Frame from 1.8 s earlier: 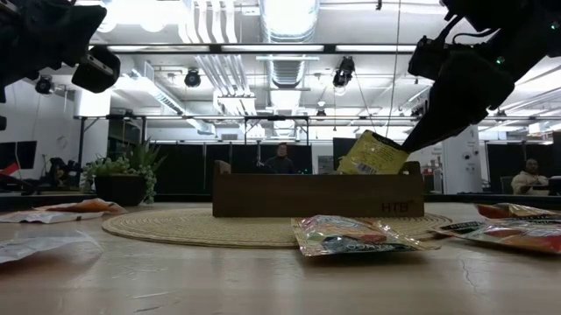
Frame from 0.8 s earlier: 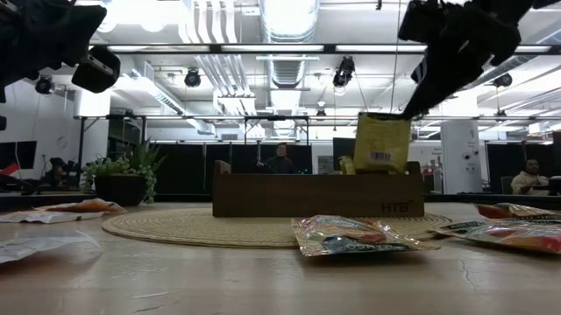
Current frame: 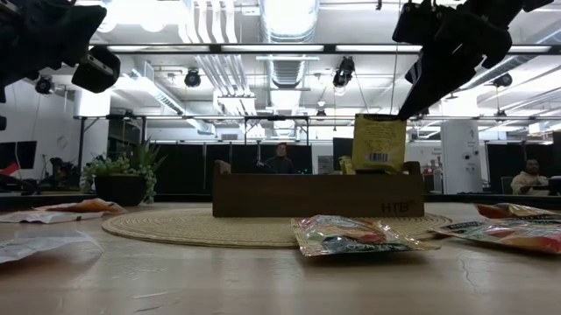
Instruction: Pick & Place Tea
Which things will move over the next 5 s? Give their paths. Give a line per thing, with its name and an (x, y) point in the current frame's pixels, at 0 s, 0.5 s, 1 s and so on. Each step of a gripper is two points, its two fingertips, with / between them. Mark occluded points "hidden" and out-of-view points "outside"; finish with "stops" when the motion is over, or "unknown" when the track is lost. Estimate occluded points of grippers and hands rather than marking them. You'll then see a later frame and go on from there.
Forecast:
yellow tea packet: (379, 145) (379, 145) (375, 168) (373, 186) stops
robot's right gripper: (400, 120)/(400, 120) (400, 120)/(400, 120) (399, 116)/(394, 118) (376, 124)/(380, 121) (370, 130)/(377, 129) (372, 139)/(380, 140) (359, 182)/(366, 184) (364, 211)/(371, 211) (368, 215)/(374, 215) (374, 209)/(374, 209) (377, 170)/(377, 170)

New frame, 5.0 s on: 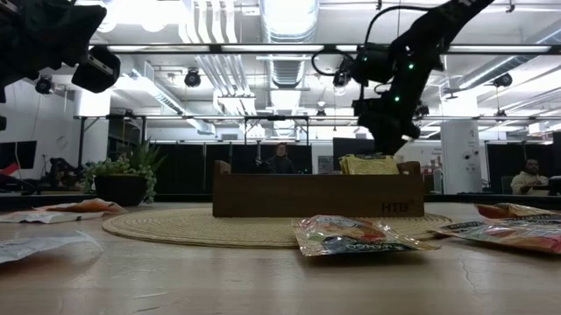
yellow lemon tea packet: hidden hidden hidden hidden hidden hidden hidden (380, 143) (374, 138) (364, 131) (354, 124)
robot's right gripper: (377, 170)/(377, 170) (384, 173)/(384, 173) (384, 176)/(389, 174) (381, 183)/(392, 177) (382, 200)/(396, 196) (386, 210)/(398, 209) (397, 204)/(397, 204) (388, 170)/(388, 170) (392, 122)/(392, 122) (399, 118)/(398, 118) (376, 132)/(376, 131)

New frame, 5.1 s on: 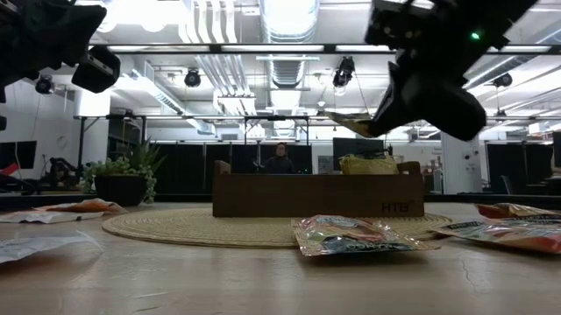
yellow lemon tea packet: (352, 123) (362, 145) (366, 152) (364, 153) (361, 162) stops
robot's right gripper: (372, 131)/(372, 131) (385, 154)/(385, 153) (385, 159)/(386, 153) (387, 165)/(387, 149) (392, 167)/(392, 147) (389, 156)/(392, 138) (401, 140)/(402, 123) (361, 109)/(350, 104) (356, 112)/(329, 109) (351, 148)/(325, 146) (349, 162)/(322, 163)

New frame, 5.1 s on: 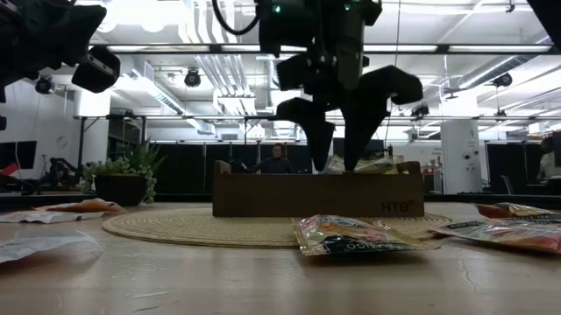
yellow lemon tea packet: (360, 164) (372, 173) (384, 181) (396, 192) (409, 211) (409, 211) (407, 211) (404, 211) (405, 207) (417, 185) (409, 141)
mango tea packet: (358, 236) (358, 236) (358, 236) (358, 236) (358, 236) (358, 236) (355, 236) (353, 236) (349, 235) (359, 236) (370, 237)
robot's right gripper: (351, 169)/(323, 170) (350, 167)/(340, 168) (353, 164)/(352, 164) (378, 122)/(378, 122) (441, 135)/(441, 135) (407, 144)/(407, 144) (435, 156)/(431, 158) (455, 202)/(430, 205) (447, 225)/(429, 223) (449, 217)/(449, 217) (415, 135)/(415, 135)

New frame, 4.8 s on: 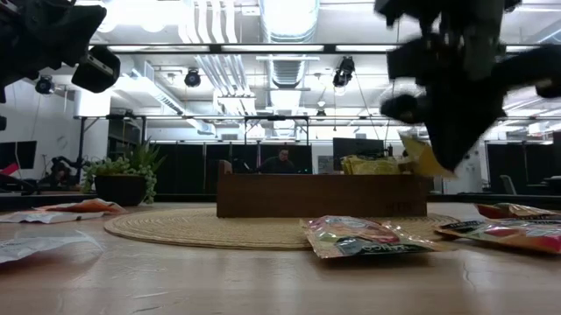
yellow lemon tea packet: (425, 158) (386, 115) (381, 131) (382, 144) (382, 153) (380, 154) (388, 169) (410, 203) (415, 211) stops
robot's right gripper: (446, 175)/(446, 175) (392, 114)/(392, 114) (399, 126)/(399, 126) (396, 145)/(396, 145) (397, 141)/(397, 141) (394, 144)/(393, 143) (401, 143)/(385, 136) (408, 99)/(396, 93) (415, 91)/(407, 97) (442, 150)/(445, 154) (417, 147)/(427, 154)

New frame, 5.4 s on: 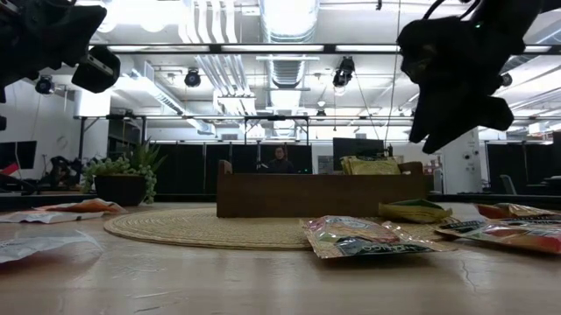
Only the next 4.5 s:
yellow lemon tea packet: (415, 211) (415, 211) (415, 211) (415, 211) (408, 208) (390, 200) (373, 192) (364, 181) (366, 164) (369, 148)
mango tea packet: (370, 237) (370, 237) (370, 237) (370, 237) (365, 237) (354, 238) (342, 239) (335, 239) stops
robot's right gripper: (415, 143)/(426, 152) (417, 147)/(428, 157) (429, 167)/(441, 178) (443, 198)/(455, 206) (435, 206)/(447, 214) (426, 213)/(437, 221) (431, 216)/(432, 216) (358, 117)/(358, 117) (377, 111)/(377, 111) (379, 110)/(379, 110)

